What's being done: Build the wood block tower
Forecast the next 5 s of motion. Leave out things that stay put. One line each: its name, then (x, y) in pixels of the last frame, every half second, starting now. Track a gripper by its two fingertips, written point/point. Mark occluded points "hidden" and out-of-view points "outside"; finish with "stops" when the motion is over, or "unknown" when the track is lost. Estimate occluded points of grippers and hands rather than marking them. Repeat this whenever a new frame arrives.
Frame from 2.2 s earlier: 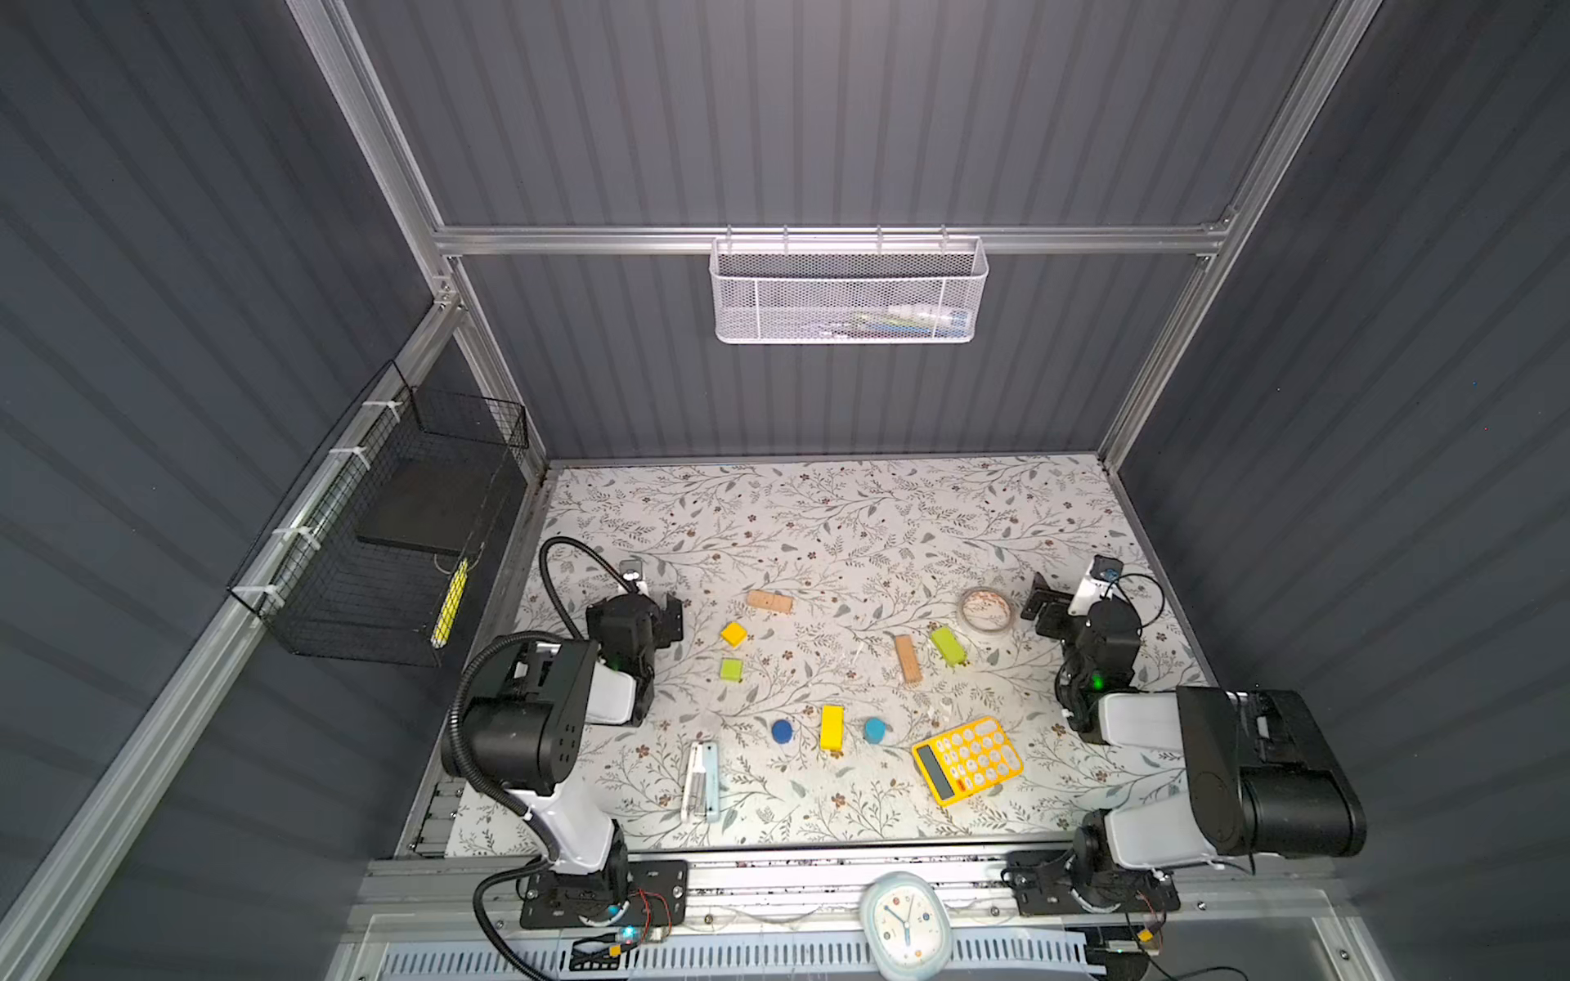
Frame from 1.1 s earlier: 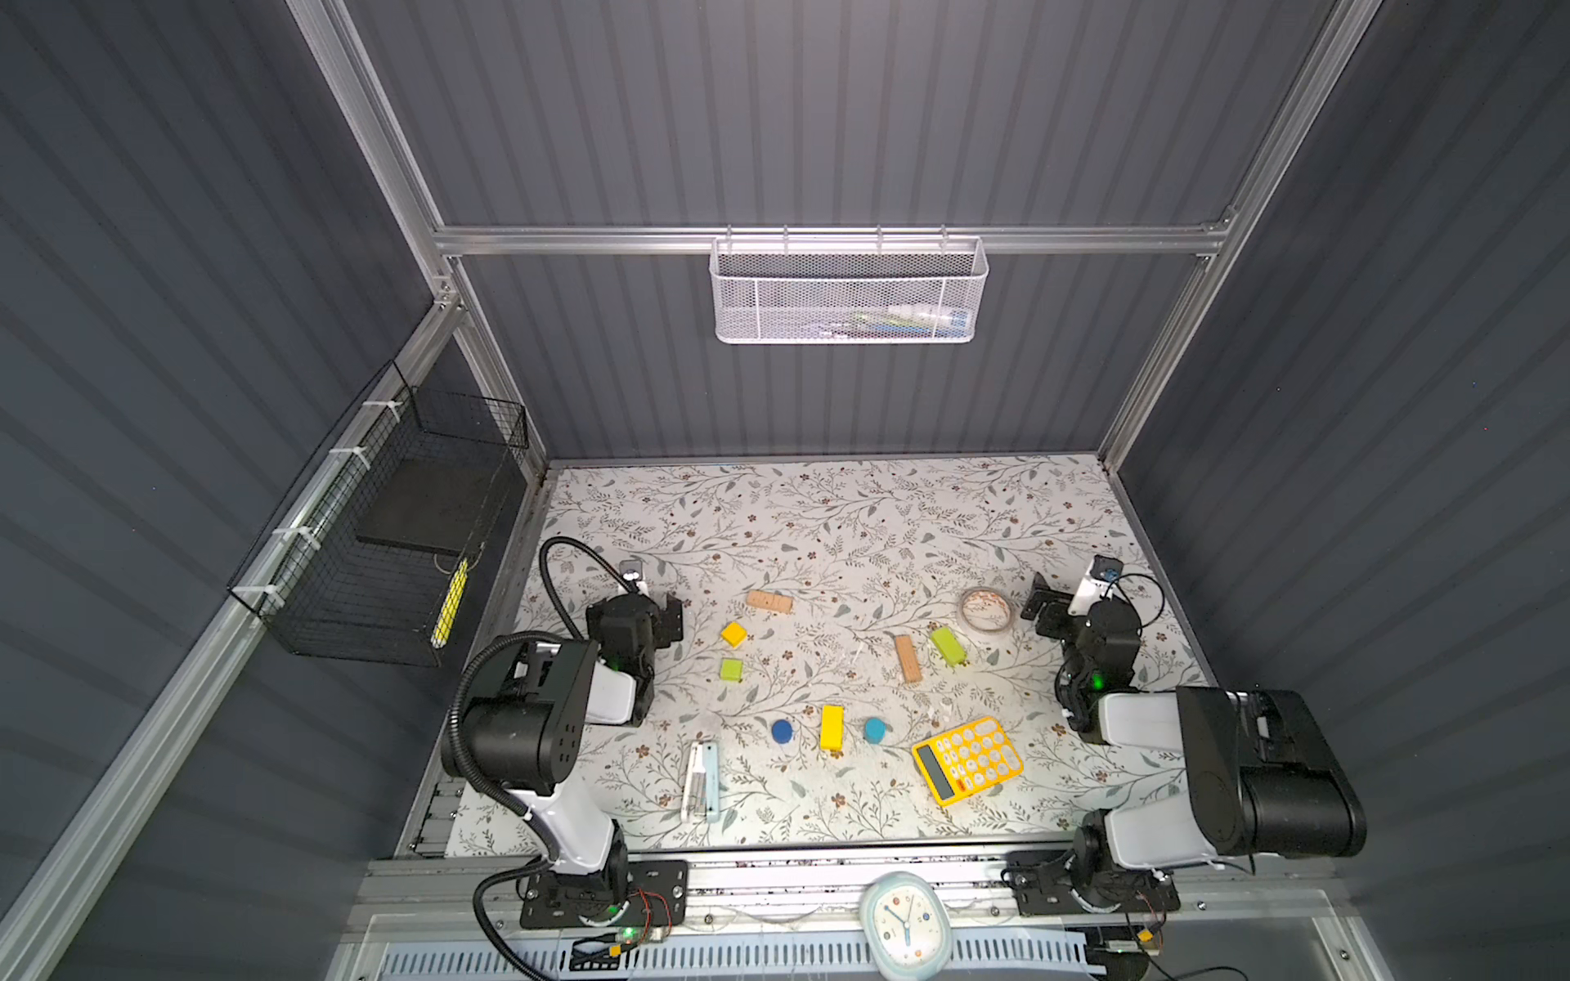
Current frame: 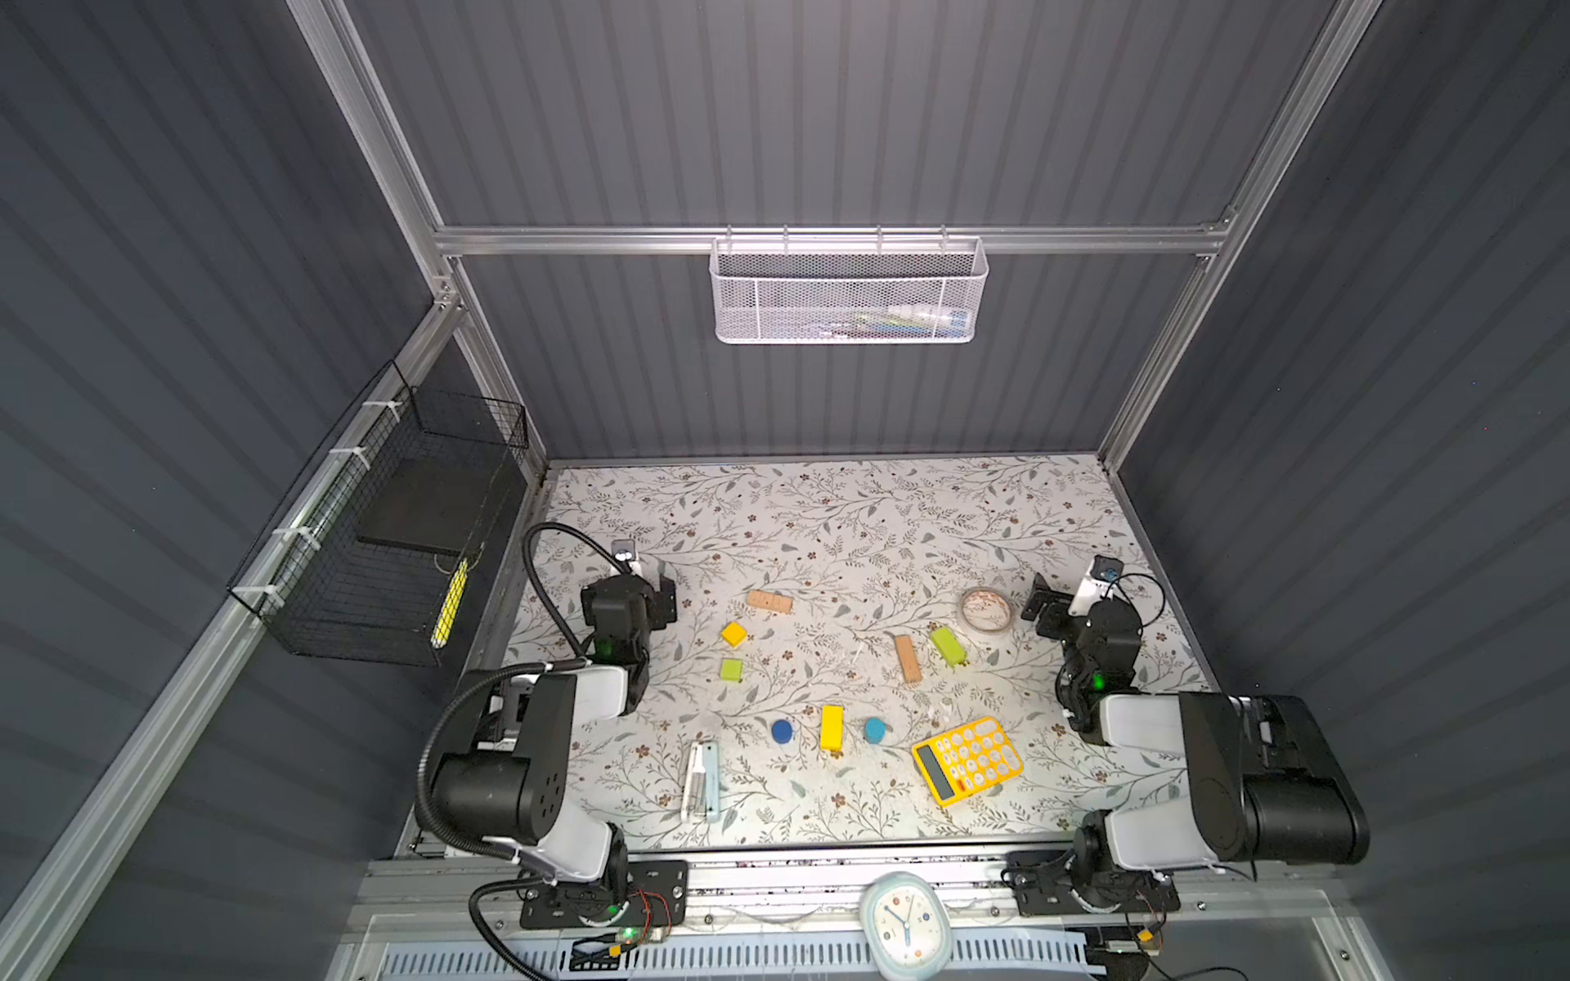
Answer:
robot's left gripper: (605, 583)/(660, 578) (620, 534)/(677, 531) (692, 545)/(746, 538) (738, 570)/(792, 566) (727, 567)/(784, 565) (724, 569)/(782, 568) (719, 569)/(778, 568) stops
robot's right gripper: (1036, 576)/(1098, 589) (1038, 538)/(1104, 553) (948, 594)/(1005, 601) (893, 657)/(947, 661) (875, 659)/(927, 665) (865, 671)/(917, 677) (832, 665)/(880, 671) (811, 650)/(858, 656) (836, 618)/(886, 624) (862, 649)/(921, 657) (850, 636)/(909, 646)

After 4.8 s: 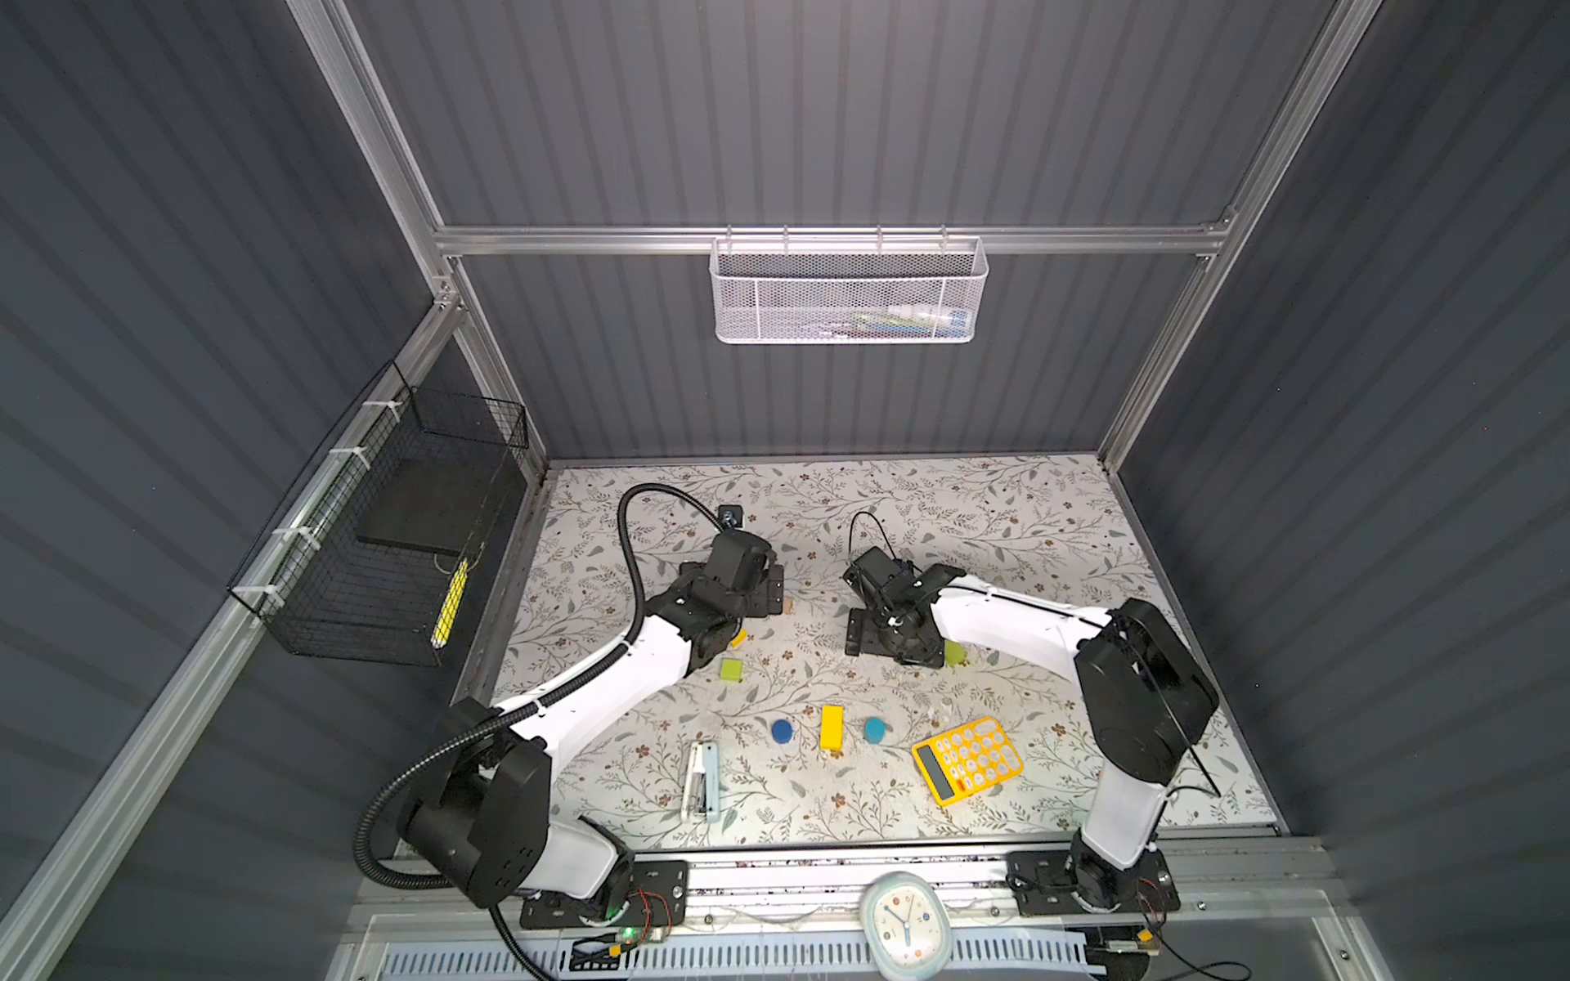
plain wood block: hidden (878, 647) hidden hidden hidden hidden hidden (854, 611) stops
robot's right gripper: (856, 643)/(916, 653) (851, 638)/(910, 647) (853, 635)/(911, 646) (855, 638)/(909, 649) (857, 640)/(902, 647) (844, 618)/(888, 622) (836, 608)/(879, 610) stops

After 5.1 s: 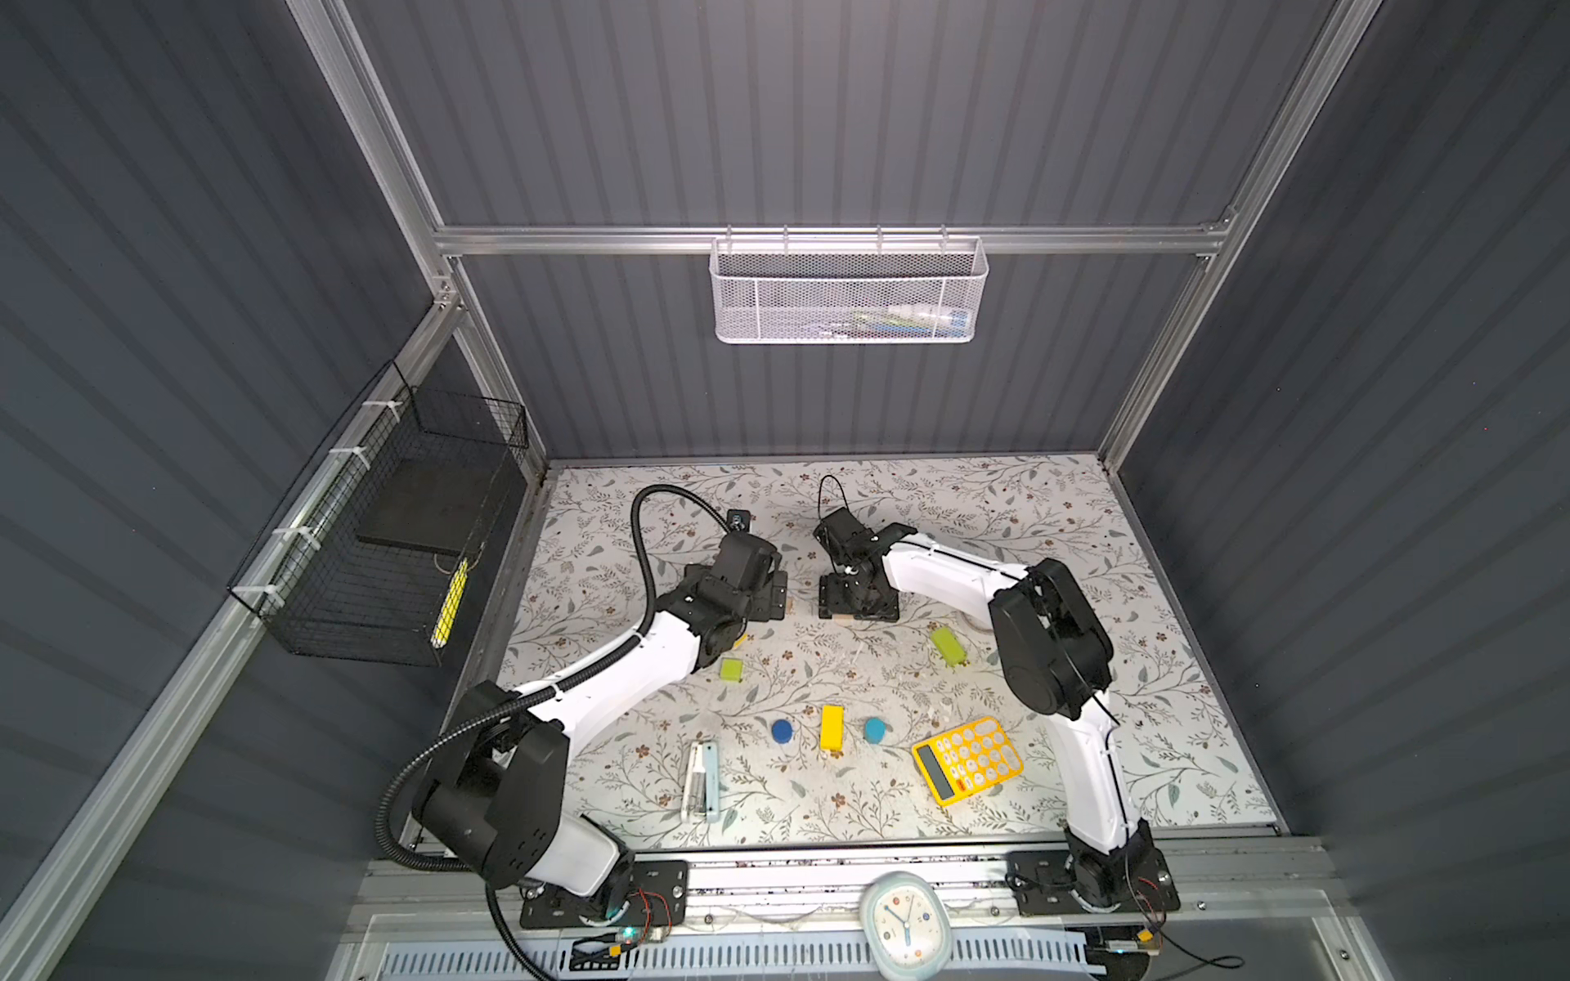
robot's left gripper: (711, 577)/(772, 582) (711, 577)/(772, 582) (711, 577)/(772, 583) (709, 577)/(770, 583) (708, 582)/(769, 591) (744, 572)/(801, 588) (760, 583)/(811, 604) (748, 590)/(798, 607) stops
robot's right gripper: (826, 612)/(873, 614) (824, 612)/(878, 616) (823, 608)/(879, 613) (824, 560)/(883, 566) (875, 493)/(932, 510) (914, 533)/(965, 555) (931, 533)/(977, 557) (923, 537)/(968, 560) stops

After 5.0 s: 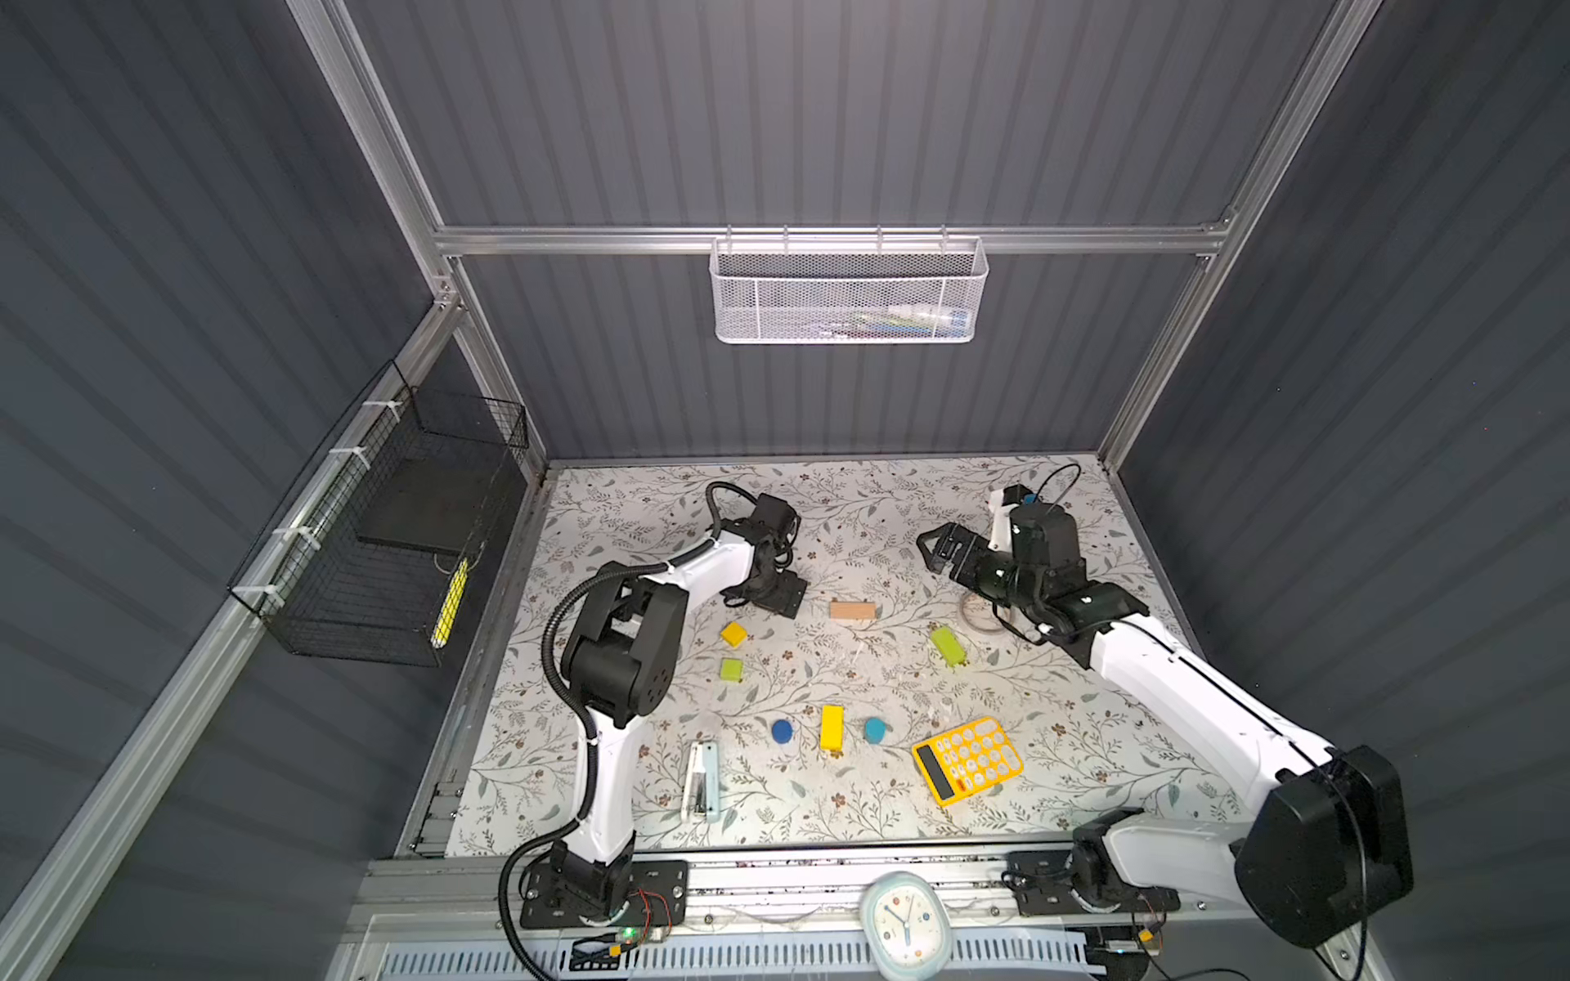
robot's left gripper: (748, 592)/(792, 607) (751, 594)/(788, 605) (750, 604)/(790, 611) (768, 630)/(811, 633) (803, 651)/(847, 653) (815, 645)/(857, 643) (826, 635)/(868, 633) stops

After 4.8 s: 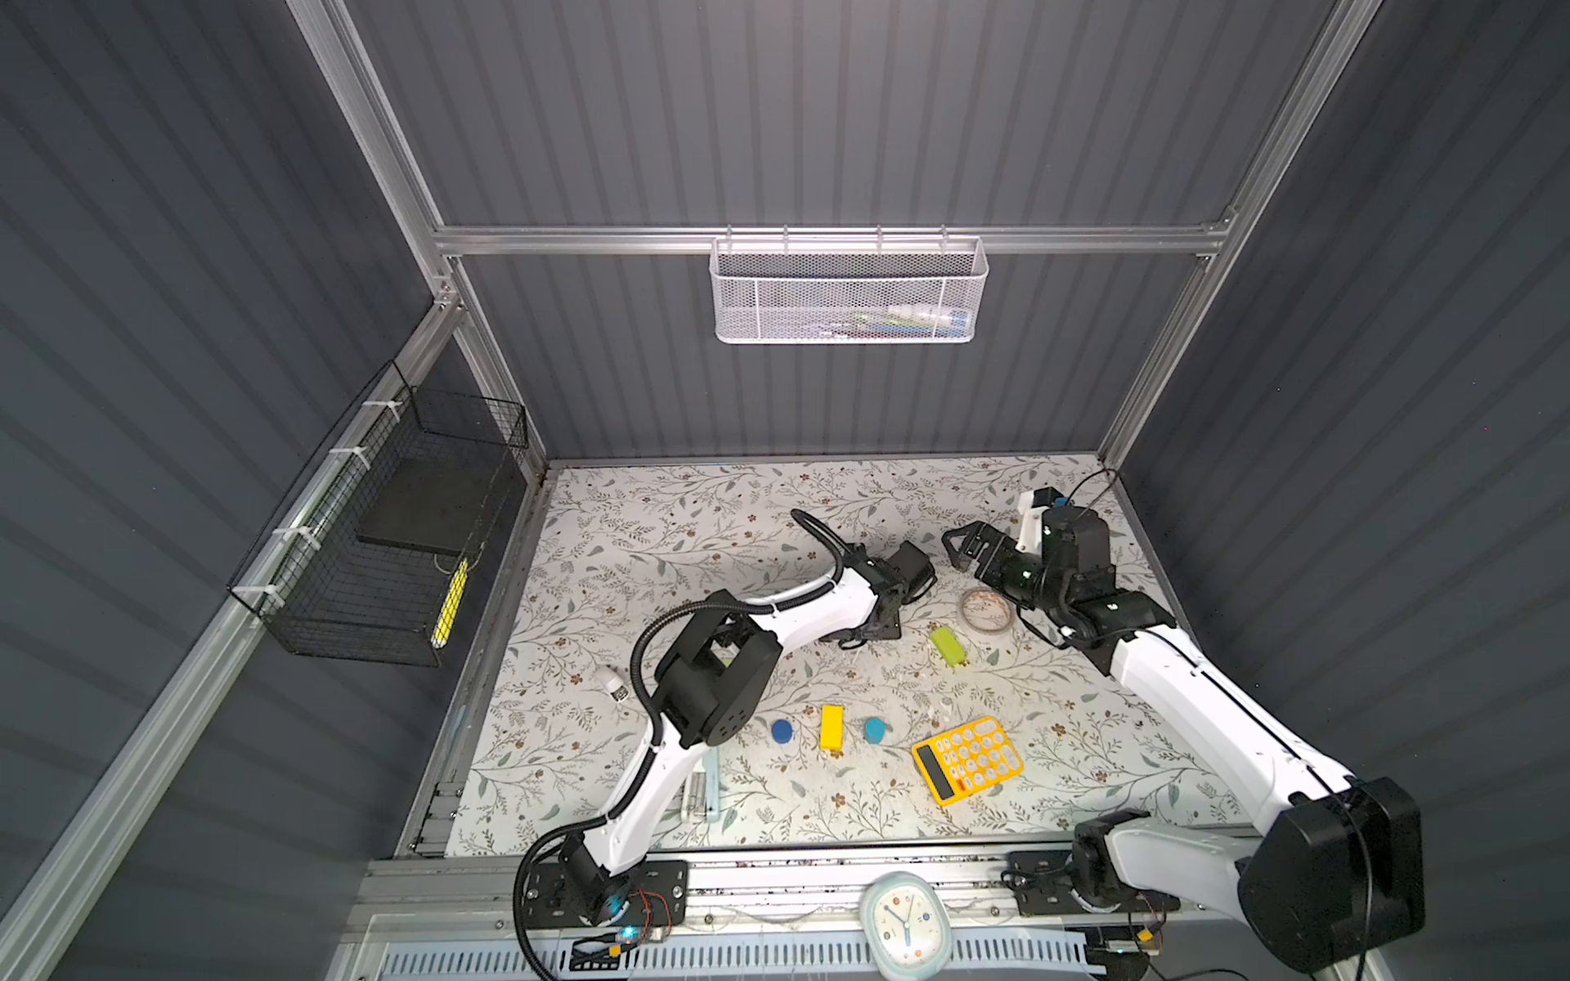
robot's left gripper: (827, 626)/(873, 624) (827, 626)/(874, 624) (824, 630)/(879, 628) (838, 618)/(897, 618) (835, 621)/(869, 621) (811, 658)/(811, 658) (817, 664)/(818, 664) (832, 642)/(833, 642) stops
robot's right gripper: (945, 536)/(988, 564) (946, 536)/(989, 564) (945, 536)/(988, 564) (945, 536)/(988, 564) (944, 541)/(984, 567) (927, 604)/(928, 604) (893, 646)/(895, 647) (889, 653)/(891, 654) (887, 653)/(888, 654) stops

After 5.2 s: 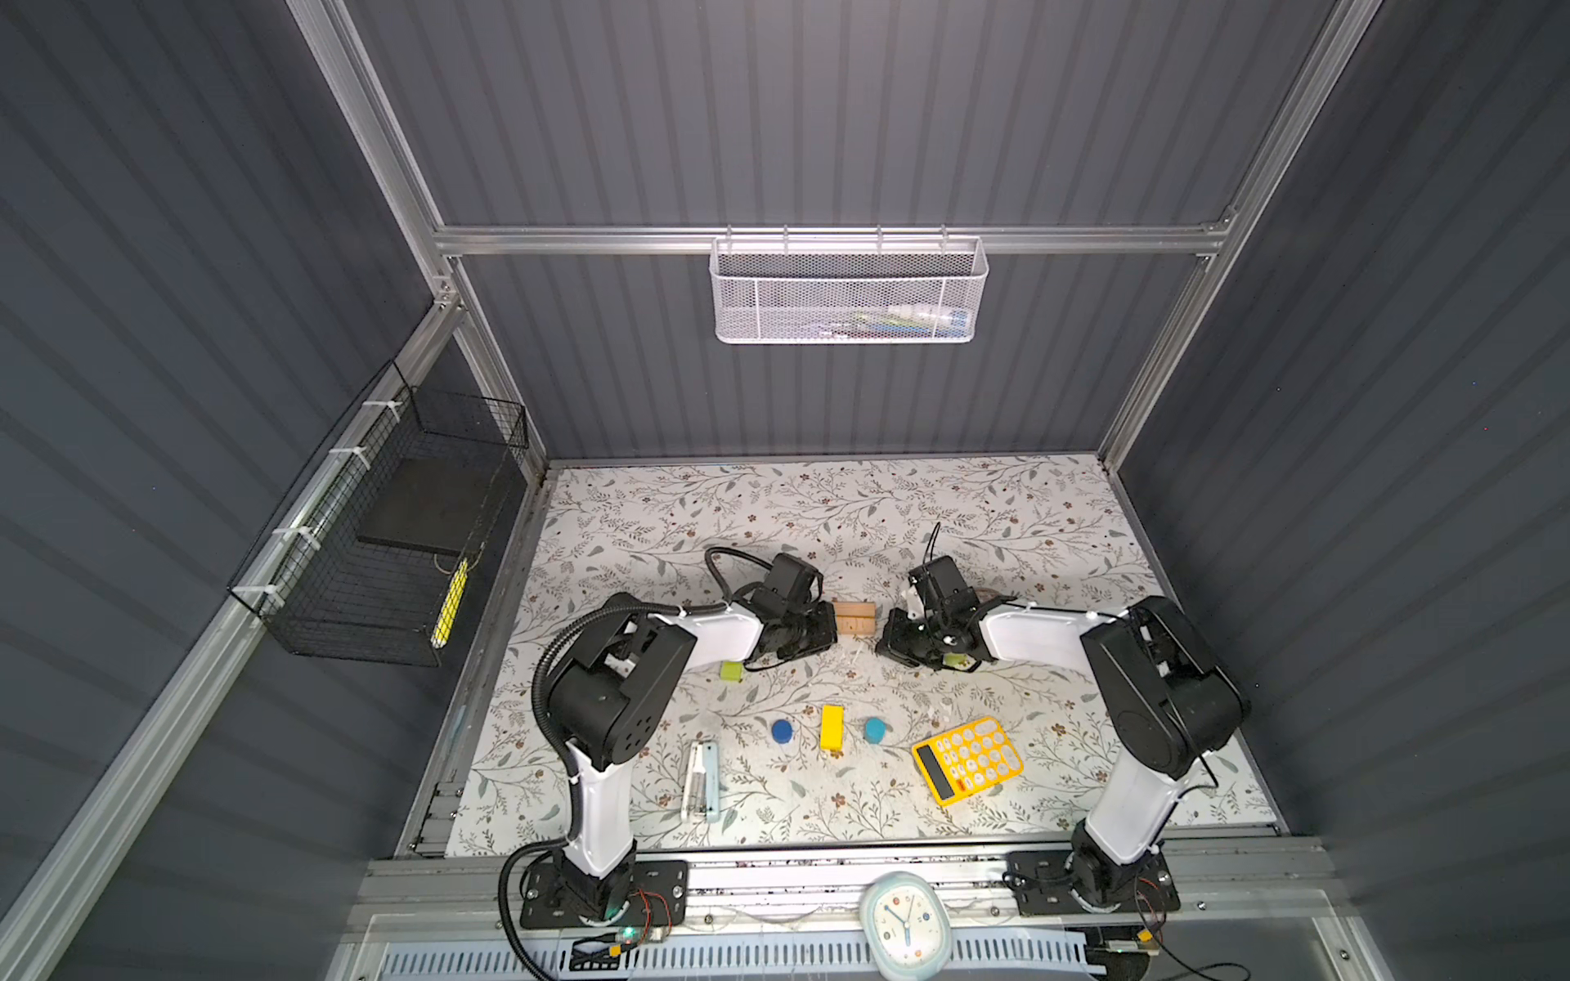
robot's left gripper: (836, 638)/(836, 638) (836, 638)/(837, 638) (836, 639)/(837, 638) (838, 638)/(839, 637) (838, 638)/(839, 637) (839, 637)/(840, 637) (837, 639)/(838, 639) (817, 652)/(818, 651) (799, 604)/(800, 603) (761, 607)/(776, 607) (761, 599)/(799, 605)
robot's right gripper: (876, 649)/(877, 650) (870, 645)/(871, 646) (869, 643)/(870, 643) (867, 640)/(869, 641) (867, 638)/(869, 639) (867, 637)/(869, 638) (869, 641)/(870, 641) (885, 653)/(886, 654) (913, 627)/(915, 628) (940, 636)/(945, 639) (921, 619)/(964, 638)

